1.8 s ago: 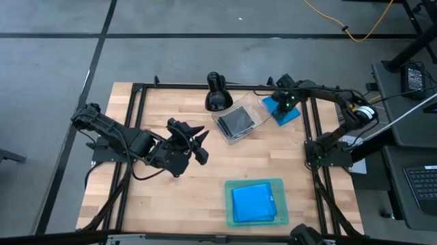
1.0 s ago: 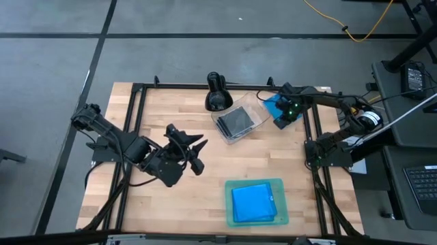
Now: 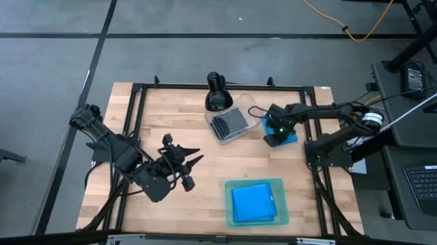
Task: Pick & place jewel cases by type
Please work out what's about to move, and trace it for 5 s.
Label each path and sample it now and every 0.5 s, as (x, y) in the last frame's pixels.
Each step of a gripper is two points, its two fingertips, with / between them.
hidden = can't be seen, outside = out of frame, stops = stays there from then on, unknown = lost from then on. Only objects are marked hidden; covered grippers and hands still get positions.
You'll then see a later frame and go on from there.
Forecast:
blue jewel case: (280, 130) (284, 128) (286, 127) (285, 128) (277, 138) (269, 149) (269, 149) (268, 150) (264, 152) (259, 155) (255, 157)
robot's right gripper: (274, 147)/(274, 147) (262, 154)/(262, 154) (273, 131)/(273, 131) (276, 129)/(276, 128) (277, 142)/(277, 142) (258, 153)/(258, 153) (241, 158)/(241, 158) (258, 153)/(258, 153) (262, 158)/(262, 158) (244, 158)/(244, 158) (246, 156)/(246, 155)

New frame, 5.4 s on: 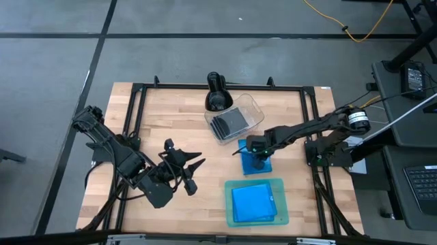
blue jewel case: (255, 157) (244, 161) (240, 161) (240, 161) (240, 161) (240, 161) (240, 161) (241, 160) (242, 160) (241, 159) (243, 154)
robot's left gripper: (202, 153)/(205, 158) (203, 151)/(206, 156) (203, 152)/(206, 157) (209, 166)/(212, 171) (215, 164)/(219, 167) (227, 152)/(236, 157) (225, 163)/(235, 166) (227, 168)/(236, 171) (228, 165)/(237, 168) (230, 161)/(239, 164) (232, 166)/(241, 169)
robot's right gripper: (258, 155)/(258, 155) (245, 162)/(245, 161) (236, 161)/(236, 161) (254, 159)/(254, 159) (266, 159)/(266, 159) (264, 158)/(264, 158) (259, 157)/(259, 157) (257, 160)/(257, 160) stops

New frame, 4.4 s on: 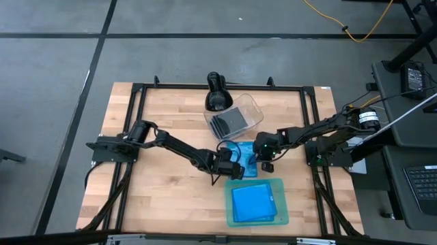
blue jewel case: (241, 160) (243, 155) (244, 150) (244, 146) (242, 148) (235, 156) (233, 166) (231, 176) (227, 192) (228, 180) (217, 157)
green tray with blue cases: (256, 202) (257, 206) (259, 211) stops
robot's left gripper: (230, 163)/(239, 165) (230, 165)/(240, 167) (242, 173)/(251, 176) (244, 159)/(252, 162) (242, 164)/(247, 166) (231, 168)/(231, 169) (221, 175)/(221, 176) (216, 168)/(217, 168) (209, 171)/(209, 172) (213, 160)/(213, 160) (206, 156)/(206, 156)
robot's right gripper: (256, 161)/(256, 161) (256, 161)/(256, 161) (255, 161)/(255, 161) (254, 161)/(254, 161) (254, 162)/(254, 162) (255, 164)/(255, 163) (254, 167)/(254, 166) (248, 170)/(248, 170) (238, 167)/(238, 167) (237, 167)/(237, 167) (235, 163)/(235, 162)

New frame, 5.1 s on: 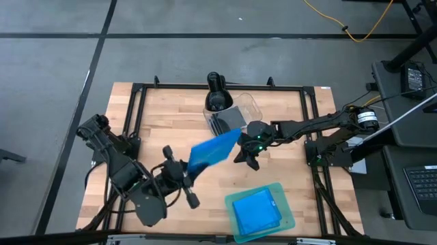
blue jewel case: (214, 152) (209, 169) (213, 175) (225, 171) (234, 167) (238, 168) (245, 170) (252, 172) (258, 182) (262, 202) (263, 211)
robot's left gripper: (207, 161)/(208, 161) (202, 182)/(202, 182) (199, 189)/(200, 190) (212, 183)/(212, 183) (222, 177)/(223, 178) (215, 181)/(216, 182) (220, 184)/(221, 186) (206, 196)/(211, 207) (193, 183)/(200, 192) (191, 176)/(197, 186) (189, 179)/(195, 188)
robot's right gripper: (234, 162)/(234, 162) (236, 166)/(236, 165) (238, 160)/(231, 149) (238, 163)/(230, 151) (237, 164)/(233, 157) (238, 160)/(237, 158) (242, 151)/(241, 149) (246, 148)/(246, 146) (269, 175)/(269, 173) (270, 198)/(271, 196) (265, 203)/(265, 202)

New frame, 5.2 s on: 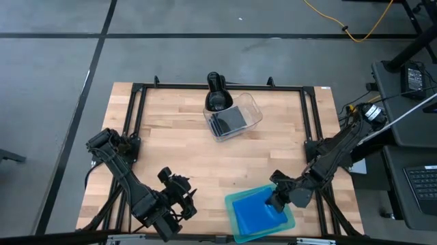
robot's left gripper: (189, 179)/(195, 188) (190, 177)/(197, 186) (192, 176)/(199, 185) (193, 177)/(200, 186) (195, 176)/(202, 185) (196, 165)/(204, 174) (187, 95)/(189, 97) (192, 118)/(192, 118) (170, 127)/(170, 127) (174, 143)/(174, 143) (174, 144)/(174, 144)
robot's right gripper: (265, 202)/(266, 201) (265, 203)/(266, 202) (265, 208)/(268, 203) (265, 206)/(271, 200) (280, 172)/(287, 164) (268, 129)/(276, 118) (296, 77)/(308, 68) (277, 103)/(277, 103) stops

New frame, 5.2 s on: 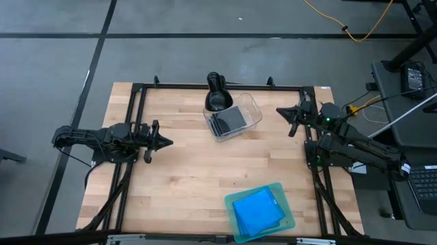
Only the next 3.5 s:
robot's right gripper: (277, 108)/(277, 108) (271, 123)/(271, 123) (268, 140)/(268, 140) (274, 140)/(274, 140) stops

